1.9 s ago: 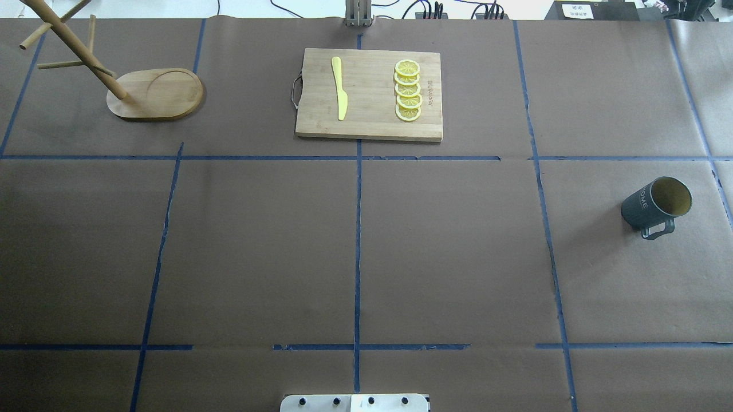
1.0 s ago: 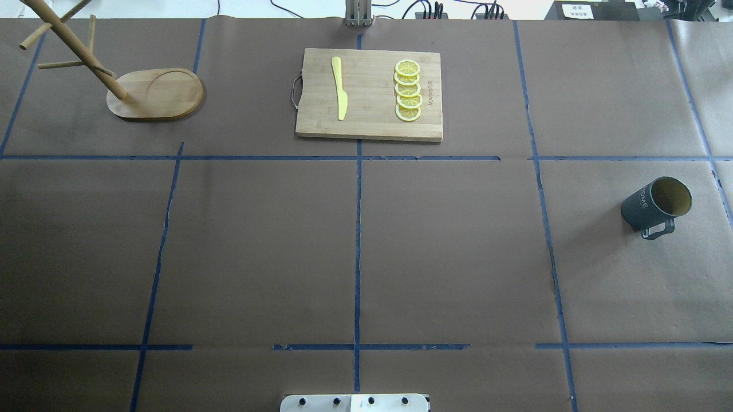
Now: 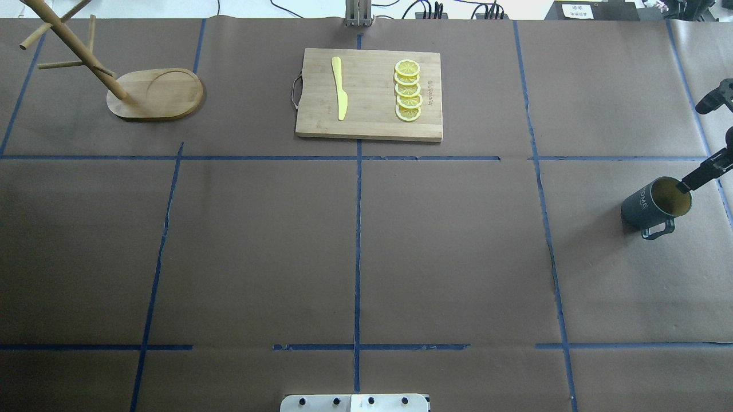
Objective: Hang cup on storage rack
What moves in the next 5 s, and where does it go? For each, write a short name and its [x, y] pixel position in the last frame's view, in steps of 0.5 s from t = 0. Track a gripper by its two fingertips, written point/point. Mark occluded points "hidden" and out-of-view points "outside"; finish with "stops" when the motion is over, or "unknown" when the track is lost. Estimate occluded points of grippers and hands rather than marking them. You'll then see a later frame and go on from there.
dark teal mug: [656, 206] [656, 206] [656, 206] [656, 204] [653, 197] [633, 159] [528, 165] [437, 194] [365, 220] [353, 225] [353, 227]
robot's right gripper: [679, 189]/[710, 169] [671, 201]/[700, 180] [656, 204]/[683, 185] [654, 201]/[673, 188] [662, 190]/[664, 189] [648, 158]/[650, 158] [540, 169]/[542, 169] [437, 205]/[439, 205] [383, 223]/[385, 224] [370, 229]/[372, 229] [362, 229]/[381, 234]

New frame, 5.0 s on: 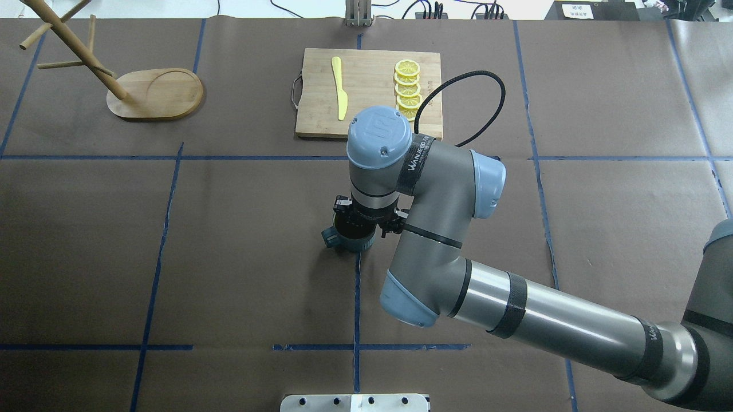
robot's left gripper: outside outside outside outside outside [5, 112]/[27, 142] [149, 146]/[166, 178] [245, 184]/[257, 221] [301, 219]/[314, 259] [318, 229]/[334, 268] [322, 230]/[339, 265]
robot's right gripper: [362, 229]/[381, 234] [351, 196]/[397, 207] [427, 141]/[475, 149] [586, 118]/[630, 113] [726, 151]/outside outside stops

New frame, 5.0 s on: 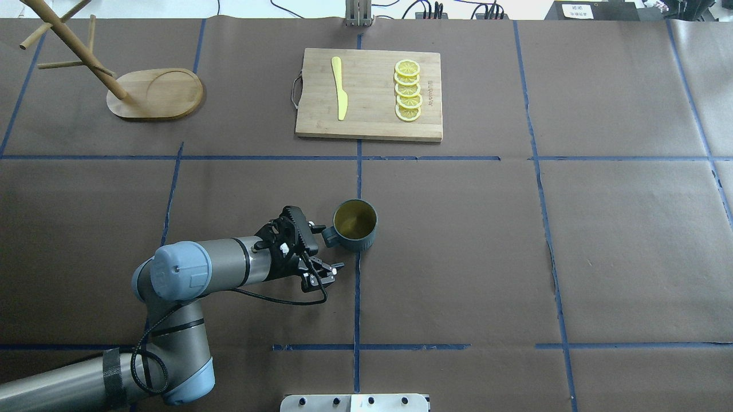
dark teal mug: [353, 227] [356, 223] [359, 220] [362, 216] [354, 182] [329, 134] [266, 58] [219, 35] [173, 19] [128, 3] [118, 1]
robot's left gripper: [322, 230]/[339, 265] [329, 231]/[343, 261] [334, 237]/[342, 251] [341, 234]/[346, 242] [343, 212]/[350, 217] [325, 163]/[332, 161] [275, 84]/[278, 74] [220, 17]/[218, 3] outside outside outside

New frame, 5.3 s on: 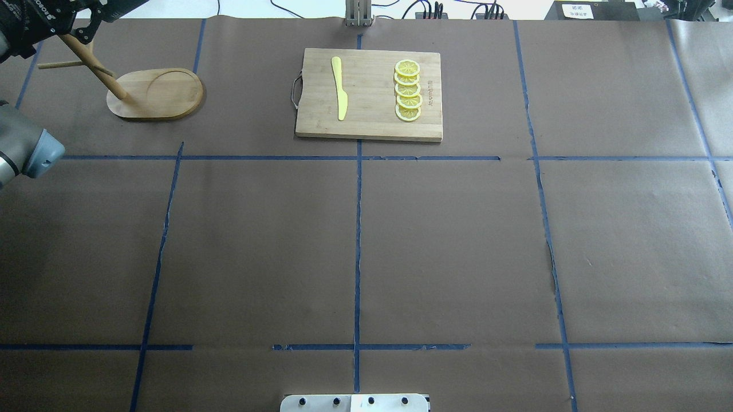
dark teal mug: [116, 1] [113, 4] [110, 6] [103, 13] [96, 21] [92, 26] stops
robot's left gripper: outside outside [105, 0]/outside [99, 8]/outside [93, 21]/[85, 10] [88, 30]/[80, 18] [96, 47]/[70, 8] [105, 53]/outside [103, 58]/outside [91, 60]/[103, 15] [59, 78]/[83, 63]

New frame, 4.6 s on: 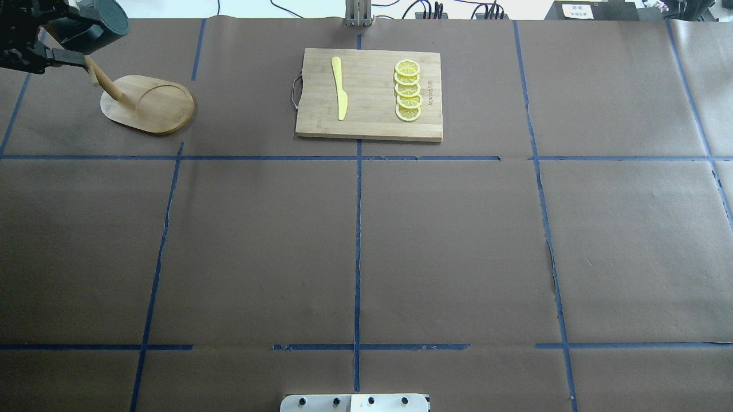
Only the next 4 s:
robot's left gripper: [88, 60]/[102, 19] [52, 81]/[78, 71] outside/[34, 95] outside outside outside outside stops

